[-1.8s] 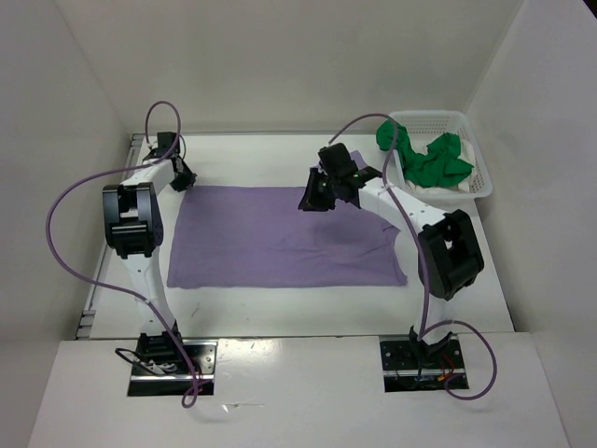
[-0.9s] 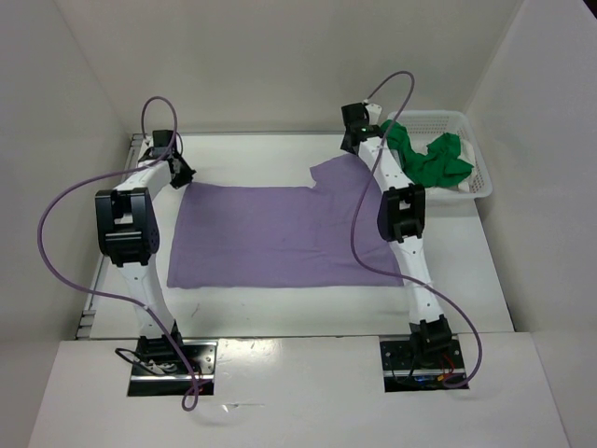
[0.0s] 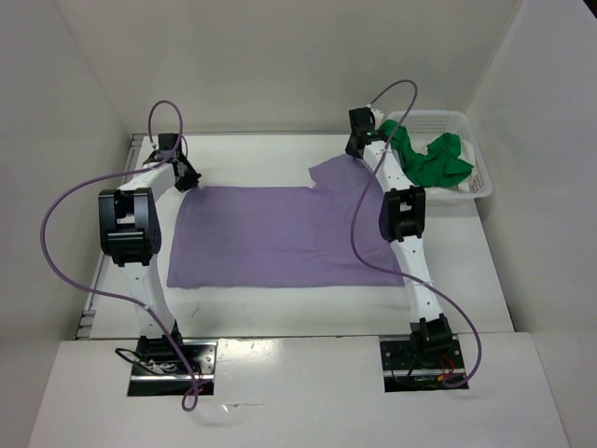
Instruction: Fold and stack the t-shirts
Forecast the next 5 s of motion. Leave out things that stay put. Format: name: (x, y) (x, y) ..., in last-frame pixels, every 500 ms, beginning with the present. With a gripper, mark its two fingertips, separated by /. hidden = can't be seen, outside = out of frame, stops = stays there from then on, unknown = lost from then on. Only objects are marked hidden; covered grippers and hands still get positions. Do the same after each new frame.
purple t-shirt: (290, 232) (290, 232) (285, 237) (285, 246) (285, 252) (285, 252) (284, 251) (280, 248) (277, 246) (274, 243) (272, 242)
robot's left gripper: (195, 184)/(195, 184) (192, 179)/(192, 179) (179, 189)/(179, 189) (169, 202)/(169, 202) (163, 235)/(168, 230) (190, 207)/(197, 201) (267, 239)/(274, 237) (238, 233)/(244, 229) (217, 209)/(223, 204) (242, 228)/(249, 224) (242, 236)/(249, 232)
robot's right gripper: (353, 154)/(354, 154) (354, 152)/(354, 152) (371, 195)/(371, 195) (383, 210)/(383, 210) (386, 243)/(389, 243) (380, 240)/(380, 240) (388, 221)/(396, 226) (382, 221)/(382, 221) (360, 187)/(370, 193) (317, 226)/(320, 226) (319, 251)/(327, 252)

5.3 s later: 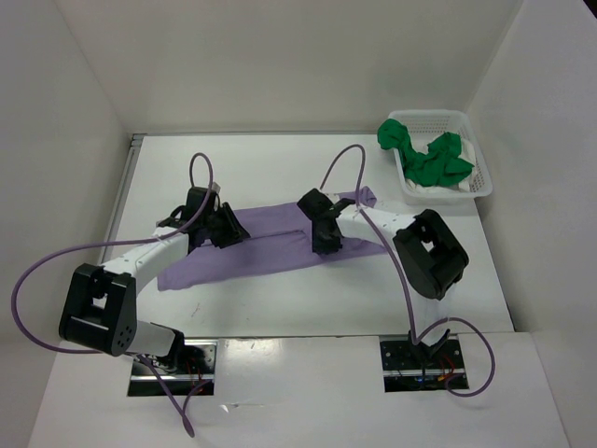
purple t-shirt: (272, 242) (272, 242) (272, 241) (272, 240) (272, 240) (272, 240) (272, 240) (272, 240) (267, 236) (250, 215) (250, 215)
robot's left gripper: (242, 239)/(249, 235) (242, 238)/(249, 234) (239, 233)/(246, 228) (250, 222)/(257, 218) (271, 221)/(279, 217) (258, 221)/(266, 217) (257, 222)/(265, 218) (243, 218)/(252, 213) (242, 221)/(251, 217) (240, 220)/(251, 216) (213, 213)/(215, 211)
robot's right gripper: (320, 252)/(326, 252) (324, 251)/(324, 251) (314, 255)/(316, 255) (353, 220)/(353, 220) (368, 251)/(368, 251) (370, 228)/(371, 229) (363, 261)/(363, 261) (350, 213)/(350, 213) (325, 203)/(325, 203) (280, 147)/(293, 153) (255, 239)/(260, 239)

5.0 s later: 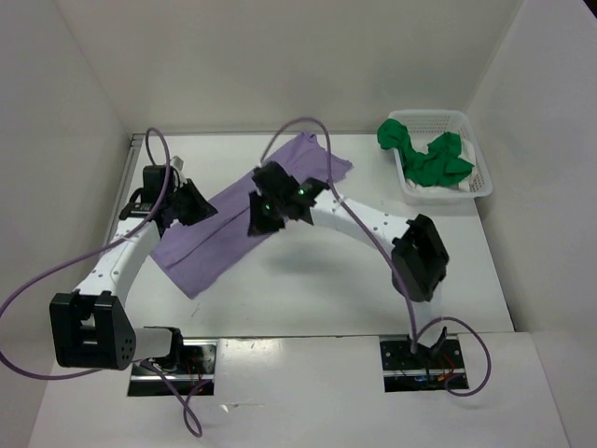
purple t-shirt: (250, 215) (250, 215) (266, 218) (304, 228) (304, 228) (305, 231) (307, 229) (312, 204) (313, 194) (312, 194) (305, 198)
robot's left gripper: (214, 212)/(216, 211) (207, 217)/(214, 212) (215, 221)/(222, 216) (250, 254)/(261, 251) (242, 292)/(259, 286) (248, 305)/(256, 301) (252, 298)/(252, 298) (274, 208)/(274, 208) (275, 193)/(282, 190) (283, 220)/(289, 218) (278, 243)/(282, 240)
robot's right gripper: (250, 232)/(254, 232) (246, 255)/(258, 259) (258, 245)/(258, 245) (326, 252)/(339, 260) (324, 306)/(338, 314) (326, 315)/(329, 317) (324, 311)/(324, 311) (349, 222)/(349, 222) (346, 200)/(349, 202) (337, 203)/(337, 203) (324, 246)/(324, 246)

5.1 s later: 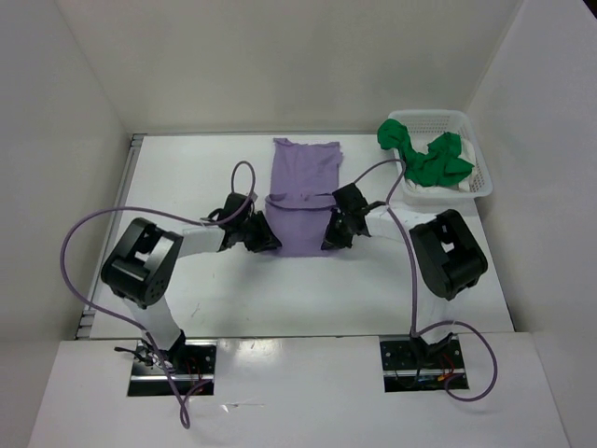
purple t-shirt: (304, 199) (292, 227) (291, 227) (290, 227) (290, 227) (294, 229) (306, 229) (311, 211) (312, 203) (310, 206) (298, 219)
robot's left gripper: (275, 248)/(280, 246) (249, 273)/(258, 268) (243, 291)/(255, 284) (248, 291)/(258, 284) (252, 286)/(255, 285) (250, 288)/(250, 288) (255, 240)/(255, 240) (283, 171)/(283, 171) (263, 176)/(280, 167) (286, 221)/(296, 217) (262, 247)/(284, 235)
robot's right gripper: (323, 248)/(323, 248) (309, 257)/(310, 257) (288, 240)/(288, 240) (298, 237)/(304, 239) (324, 275)/(336, 280) (320, 288)/(320, 288) (333, 238)/(333, 238) (349, 190)/(349, 190) (344, 177)/(352, 181) (335, 207)/(335, 207) (314, 209)/(317, 210)

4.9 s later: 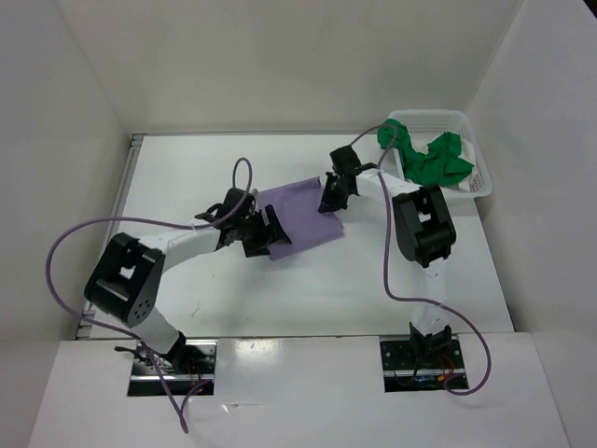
purple t-shirt: (298, 218) (295, 215) (272, 196) (182, 171) (169, 171) stops
green t-shirt: (426, 158) (426, 158) (426, 158) (426, 158) (426, 158) (426, 158) (425, 156) (422, 152) (339, 118) (267, 208) (275, 243)
robot's left gripper: (270, 251)/(289, 241) (261, 240)/(273, 232) (252, 194)/(253, 193) (159, 210)/(171, 187) (252, 226)/(260, 220) (289, 269)/(309, 261) (275, 248)/(290, 241) (261, 249)/(272, 244) (241, 220)/(254, 211) (195, 213)/(206, 198) (197, 229)/(211, 215)
robot's right gripper: (320, 210)/(320, 210) (308, 188)/(319, 192) (317, 208)/(328, 212) (319, 221)/(331, 226) (331, 214)/(332, 215) (401, 141)/(417, 153) (402, 142)/(407, 145) (408, 138)/(408, 138) (341, 42)/(341, 42) (326, 115)/(326, 115) (337, 173)/(348, 181)

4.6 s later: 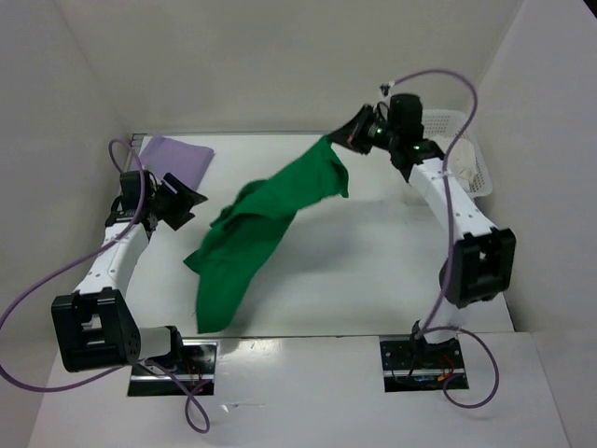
green t-shirt: (260, 230) (278, 246) (282, 249) (282, 249) (298, 252) (305, 255) stops
robot's left gripper: (194, 213)/(205, 198) (201, 235)/(215, 221) (206, 252)/(219, 240) (212, 259)/(220, 251) (217, 222)/(217, 222) (219, 214)/(231, 206) (241, 245)/(259, 238) (261, 245)/(276, 240) (258, 237)/(278, 232) (263, 234)/(277, 231) (270, 215)/(270, 215)
robot's right gripper: (328, 136)/(328, 136) (335, 184)/(343, 189) (260, 253)/(276, 253) (262, 241)/(266, 241) (345, 236)/(345, 236) (354, 254)/(364, 260) (337, 252)/(349, 258) (335, 251)/(347, 257) stops

